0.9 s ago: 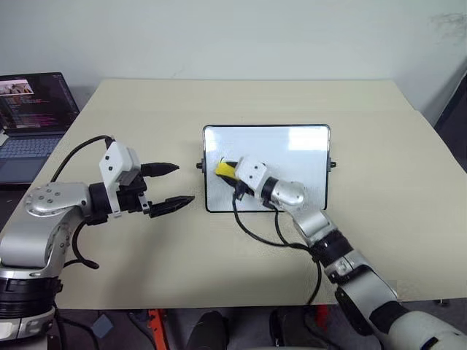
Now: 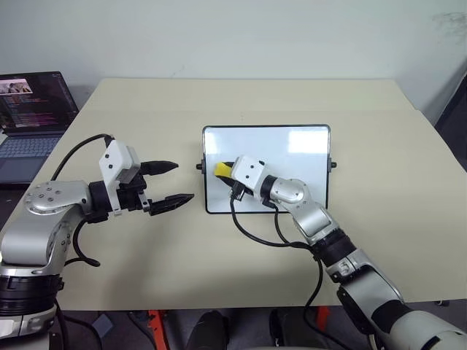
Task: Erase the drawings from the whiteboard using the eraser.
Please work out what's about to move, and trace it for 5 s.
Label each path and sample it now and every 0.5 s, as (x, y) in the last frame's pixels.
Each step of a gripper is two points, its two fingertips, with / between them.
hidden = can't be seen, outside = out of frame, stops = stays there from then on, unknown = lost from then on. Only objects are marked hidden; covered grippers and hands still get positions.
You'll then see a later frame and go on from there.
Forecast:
yellow and black eraser: (225, 171) (237, 176) (299, 160) (330, 166) (353, 178) (355, 190) (355, 197) stops
left gripper: (179, 165)/(194, 195) (182, 168)/(197, 197) (195, 173)/(209, 202) (205, 173)/(219, 203) (215, 173)/(229, 203) (232, 175)/(243, 209) (240, 177)/(249, 212) (235, 174)/(246, 207) (229, 172)/(242, 203) (214, 175)/(236, 196) (173, 215)/(205, 218)
right gripper: (217, 176)/(223, 162) (227, 181)/(235, 168) (286, 161)/(301, 152) (318, 165)/(334, 157) (342, 176)/(358, 168) (342, 185)/(361, 180) (341, 189)/(363, 186) (345, 184)/(373, 182) (349, 179)/(383, 178) (350, 194)/(389, 192) (343, 216)/(380, 216)

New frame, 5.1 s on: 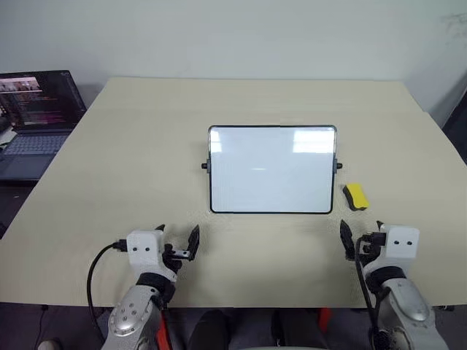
left gripper: (165, 224)/(198, 225) (144, 217)/(182, 214) (148, 212)/(185, 210) (151, 209)/(188, 208) (153, 206)/(189, 206) (165, 166)/(201, 174) (181, 161)/(214, 173) (225, 158)/(248, 184) (268, 170)/(277, 210) (225, 169)/(240, 201) (180, 191)/(211, 196)
right gripper: (341, 219)/(377, 220) (349, 214)/(386, 218) (353, 217)/(391, 222) (357, 218)/(395, 224) (355, 220)/(393, 225) (353, 200)/(391, 202) (358, 202)/(397, 202) (361, 191)/(400, 191) (349, 183)/(386, 182) (338, 182)/(372, 182) (347, 206)/(384, 209)

